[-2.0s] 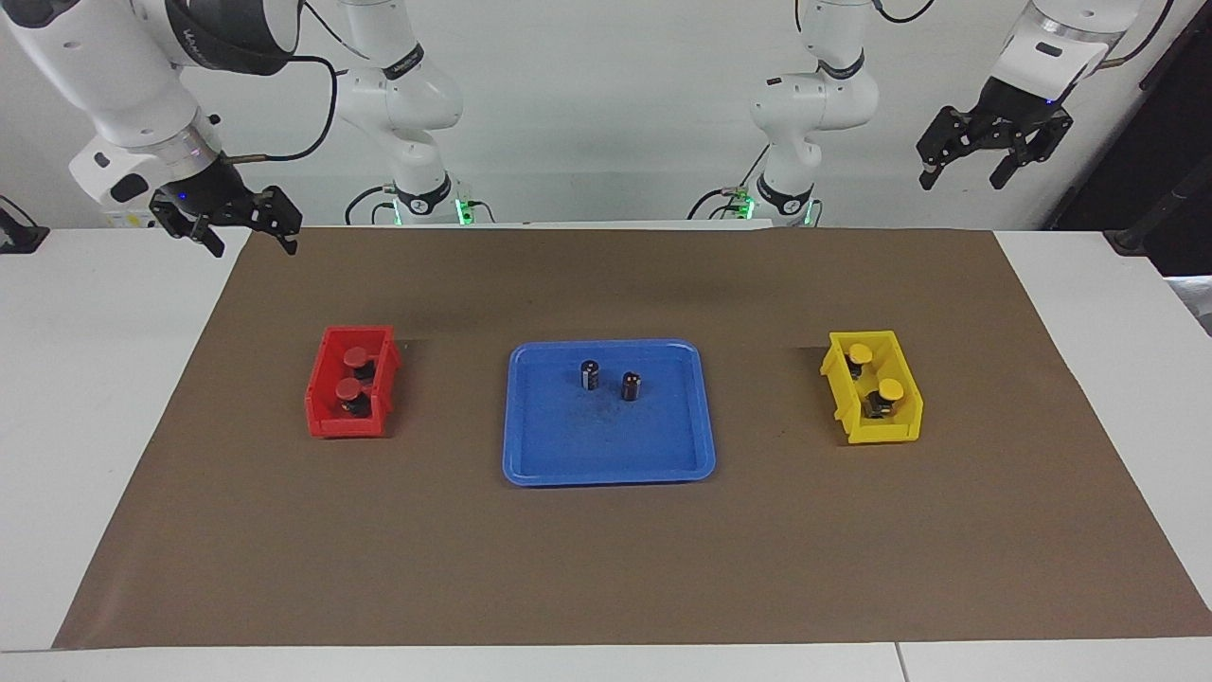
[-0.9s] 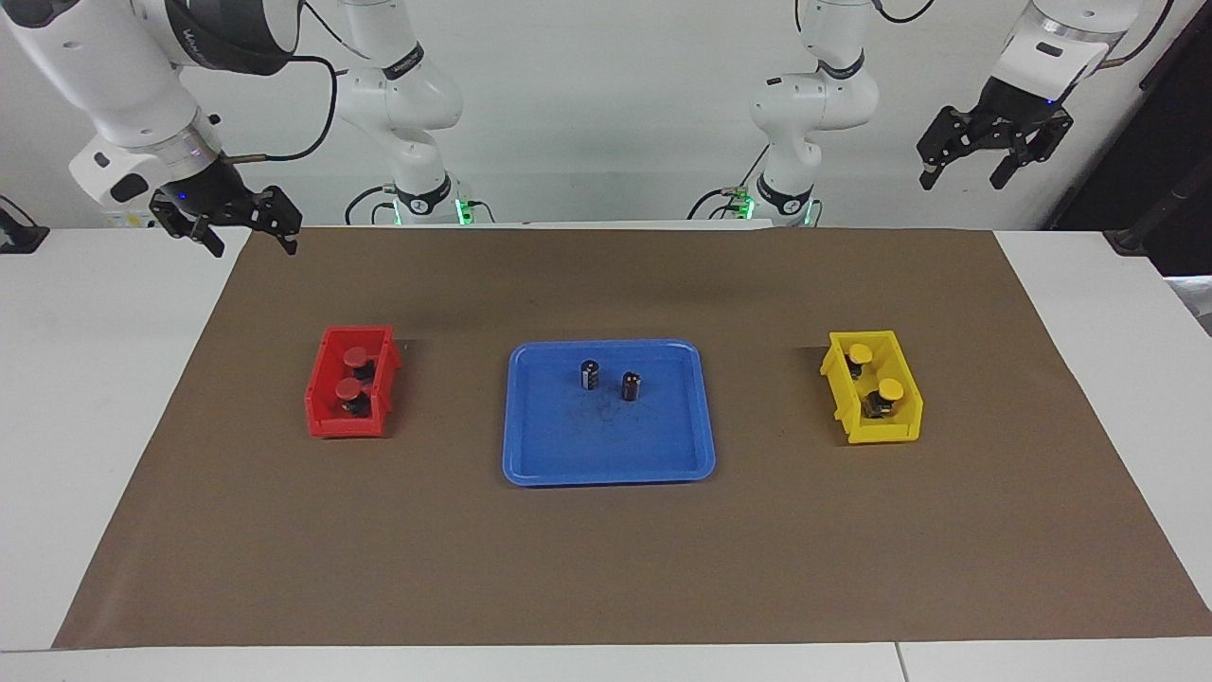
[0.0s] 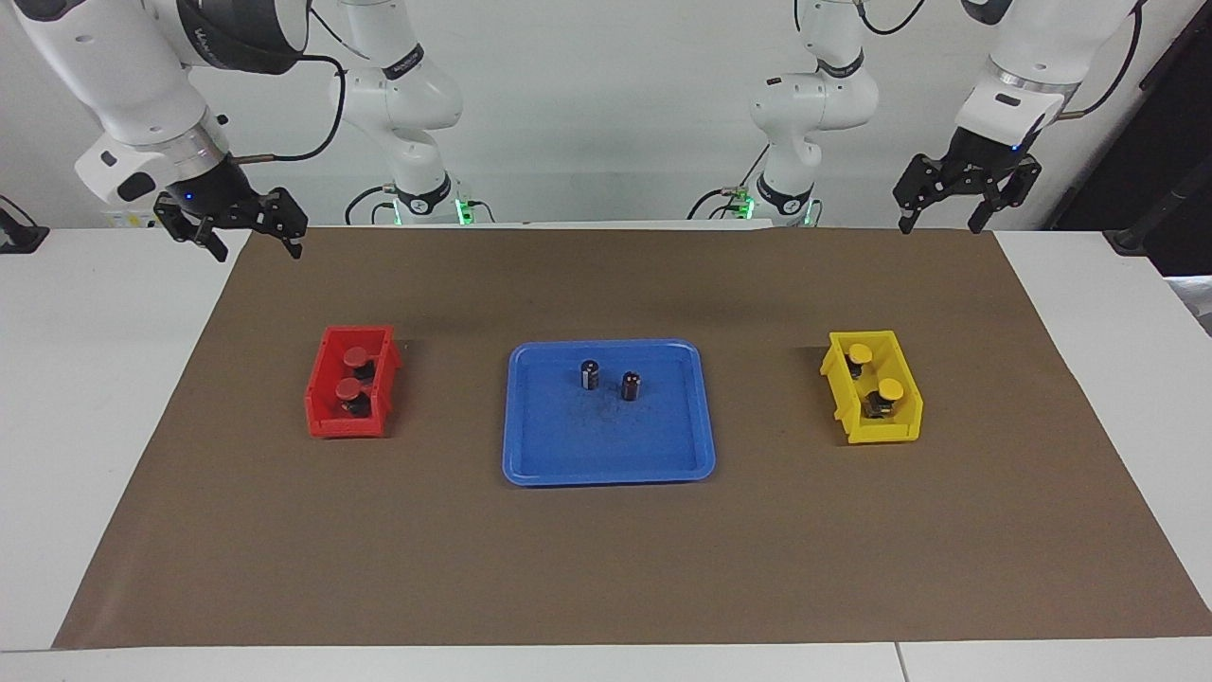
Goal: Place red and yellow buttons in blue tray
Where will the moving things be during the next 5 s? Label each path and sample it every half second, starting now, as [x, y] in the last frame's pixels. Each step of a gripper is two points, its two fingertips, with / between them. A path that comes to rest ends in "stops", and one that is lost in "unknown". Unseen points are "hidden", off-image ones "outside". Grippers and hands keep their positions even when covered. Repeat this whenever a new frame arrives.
yellow-capped push button: [884, 398] [884, 398] [884, 398] [884, 398] [884, 398] [884, 398] [884, 398] [884, 398] [881, 386] [843, 363] [739, 367]
robot's left gripper: [909, 229]/[974, 228] [898, 290]/[959, 289] [881, 352]/[933, 350] [888, 380]/[918, 378] [879, 388]/[914, 382] [874, 391]/[908, 385] [872, 401]/[905, 395] [878, 402]/[898, 398] [876, 393]/[897, 389] [865, 358]/[887, 353] [731, 366]/[753, 360]
robot's right gripper: [225, 256]/[294, 254] [216, 295]/[287, 292] [251, 376]/[318, 370] [295, 395]/[352, 387] [313, 390]/[357, 382] [316, 392]/[353, 385] [321, 396]/[356, 390] [325, 397]/[360, 389] stops

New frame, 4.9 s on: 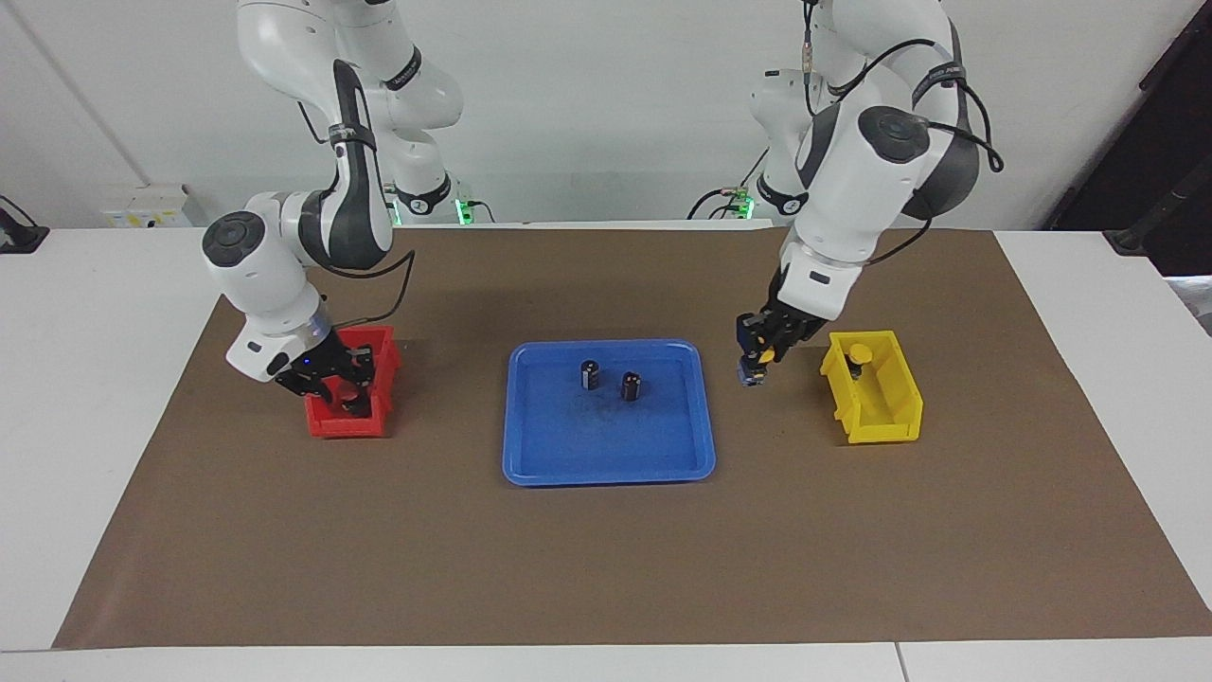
yellow-capped push button: [757, 366] [688, 385] [640, 415] [640, 429] stops
red-capped push button: [352, 396] [351, 395] [348, 392] [339, 378] [359, 368] [403, 369] [455, 381] [519, 403] [537, 431] [546, 442] [547, 439]
robot's left gripper: [752, 365]/[774, 359] [656, 383]/[678, 377] [629, 419]/[650, 413] [628, 437]/[648, 430] [630, 439]/[651, 435] [619, 437]/[660, 431] [682, 445]/[737, 433] [827, 407]/[885, 403] [848, 368]/[902, 367] [855, 355]/[903, 355] [857, 354]/[893, 354]
robot's right gripper: [331, 400]/[363, 393] [335, 400]/[360, 394] [327, 391]/[353, 385] [306, 378]/[335, 371] [340, 365]/[370, 357] [391, 370]/[420, 363] [436, 378]/[465, 372] [501, 404]/[528, 400] [527, 433]/[554, 429] stops

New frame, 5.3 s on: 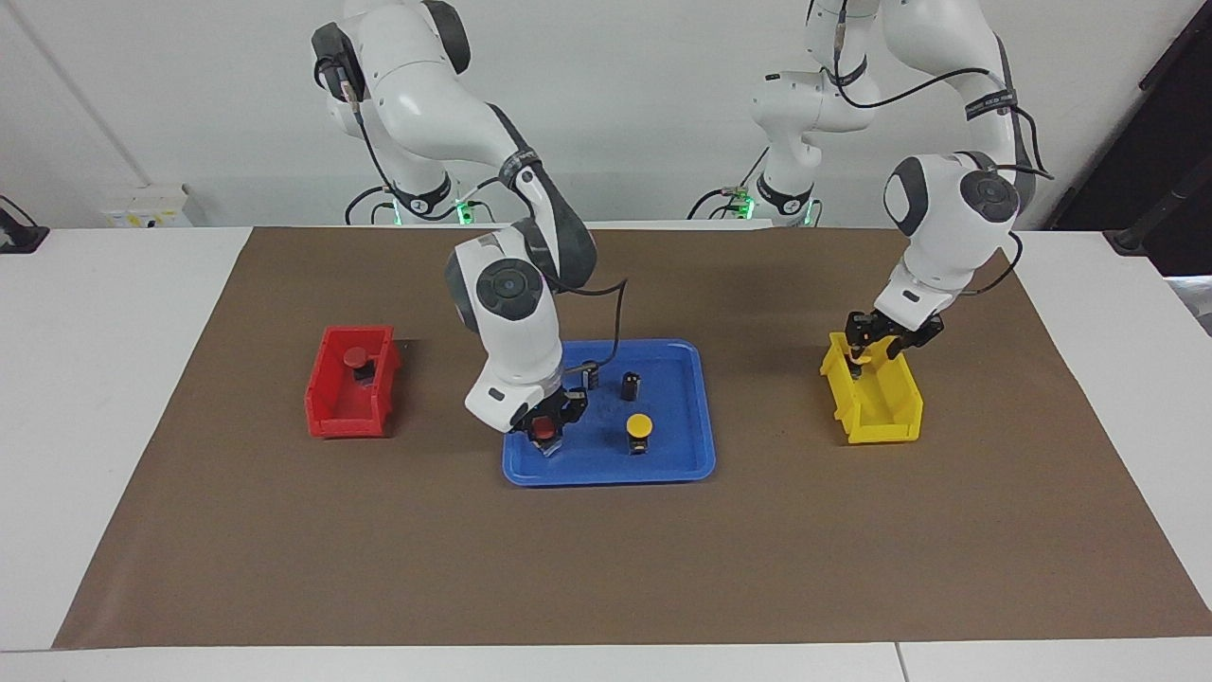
yellow-capped push button: [856, 360] [856, 360] [856, 360] [856, 360] [856, 360] [856, 360] [864, 355] [851, 352] [771, 371] [714, 404] [680, 421]
robot's left gripper: [857, 356]/[890, 357] [852, 356]/[885, 357] [851, 357]/[884, 357] [847, 357]/[880, 357] [849, 357]/[878, 357] [850, 357]/[875, 357] [851, 361]/[873, 360] [867, 332]/[893, 329] [762, 366]/[788, 363] [694, 404]/[720, 402] [669, 419]/[694, 416]
robot's right gripper: [532, 437]/[557, 433] [537, 430]/[562, 426] [524, 427]/[573, 420] [481, 427]/[530, 422] [349, 392]/[399, 384] [312, 372]/[356, 365] [326, 362]/[367, 357] [327, 367]/[366, 361] [332, 370]/[368, 366] stops

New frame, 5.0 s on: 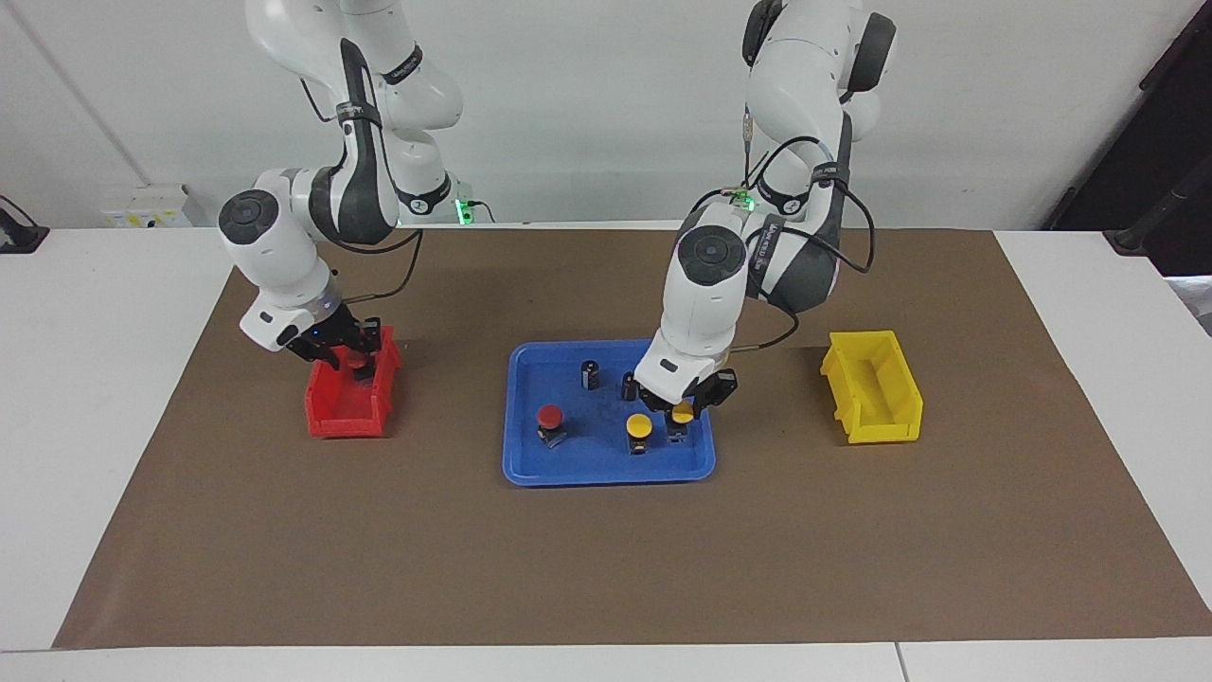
red-capped push button: [360, 364] [360, 364] [352, 364] [344, 363] [361, 353] [405, 362] [516, 383] [583, 430] stops
robot's left gripper: [669, 419]/[694, 416] [668, 433]/[693, 430] [671, 439]/[695, 436] [657, 439]/[705, 433] [660, 441]/[714, 435] [747, 418]/[807, 407] [902, 281]/[969, 276] [910, 275]/[970, 273] stops
robot's right gripper: [338, 367]/[371, 362] [344, 365]/[368, 362] [341, 369]/[366, 365] [325, 361]/[352, 357] [341, 352]/[370, 344] [381, 357]/[411, 350] [497, 378]/[526, 372] [579, 432]/[607, 427] [575, 438]/[602, 433] stops

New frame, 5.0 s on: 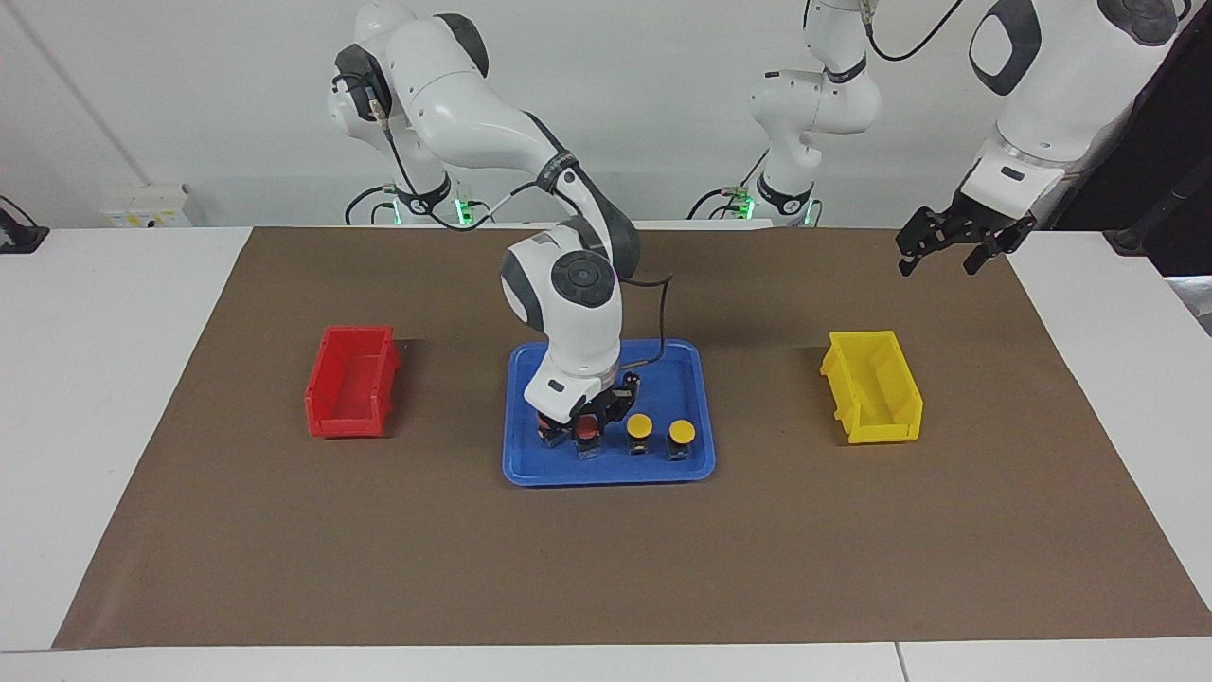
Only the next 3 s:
robot's right gripper: [573, 436]/[598, 433] [571, 435]/[599, 431] [549, 431]/[606, 424] [457, 400]/[524, 396] [318, 313]/[392, 312] [226, 240]/[299, 240] [189, 225]/[260, 228]

